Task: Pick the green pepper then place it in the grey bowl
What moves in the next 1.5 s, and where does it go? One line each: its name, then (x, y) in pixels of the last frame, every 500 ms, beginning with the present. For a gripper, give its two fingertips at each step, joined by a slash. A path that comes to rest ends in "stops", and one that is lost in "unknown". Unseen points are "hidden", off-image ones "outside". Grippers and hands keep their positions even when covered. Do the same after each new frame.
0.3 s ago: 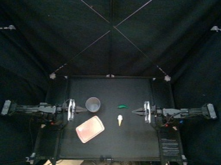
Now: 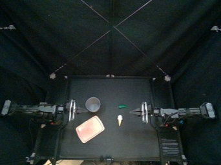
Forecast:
left gripper: (88, 110)/(88, 111) (86, 107)/(86, 109) stops
right gripper: (130, 113)/(130, 112) (127, 111)/(128, 105) (125, 111)/(126, 105) (123, 111)/(125, 105)

